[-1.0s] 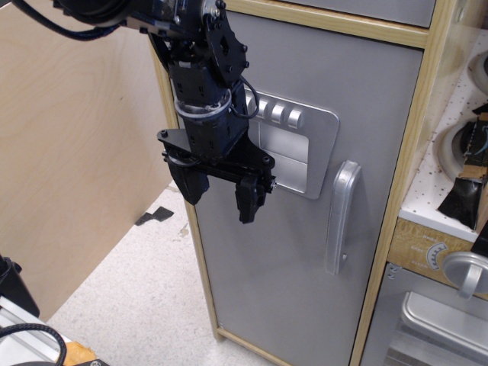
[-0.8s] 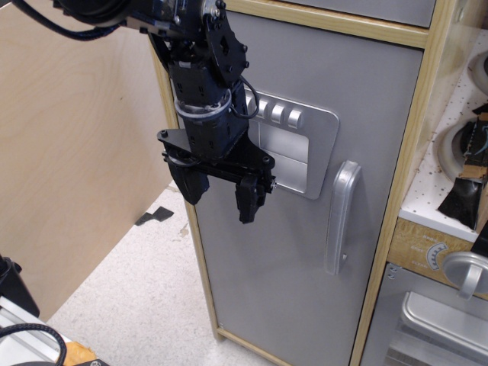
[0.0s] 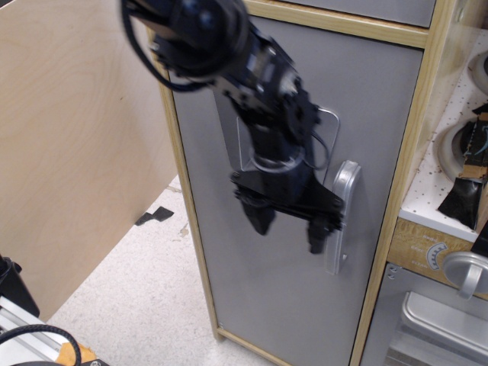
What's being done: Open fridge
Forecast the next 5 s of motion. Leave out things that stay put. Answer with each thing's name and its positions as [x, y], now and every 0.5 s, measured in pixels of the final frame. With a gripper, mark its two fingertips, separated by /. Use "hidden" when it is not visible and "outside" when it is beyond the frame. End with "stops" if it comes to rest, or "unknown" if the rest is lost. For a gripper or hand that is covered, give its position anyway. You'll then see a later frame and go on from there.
grey fridge door: [285, 188] [285, 188] [285, 188] [285, 189] [284, 192] [261, 209] [249, 217] [255, 214] [264, 209] [265, 209] [260, 211]
black robot gripper: [262, 235]/[316, 253] [298, 219]/[352, 235] [317, 197]/[371, 213] [314, 201]/[357, 214] [315, 212]/[342, 220] [257, 267]/[300, 276] [250, 306]/[319, 317] [326, 319]/[399, 329] [385, 292]/[458, 310] [380, 246]/[442, 277] [333, 246]/[388, 275]

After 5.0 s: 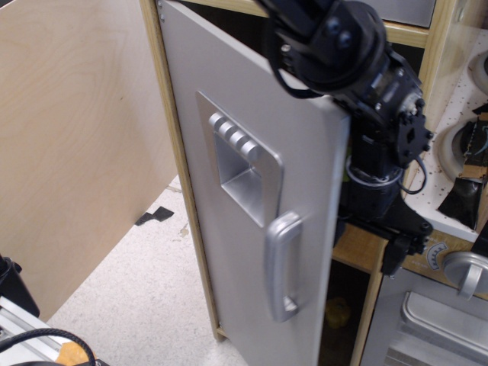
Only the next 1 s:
grey fridge door: [260, 211] [217, 226] [168, 235]
black robot gripper: [333, 246]/[388, 275] [268, 272]/[330, 298] [195, 259]/[254, 282]

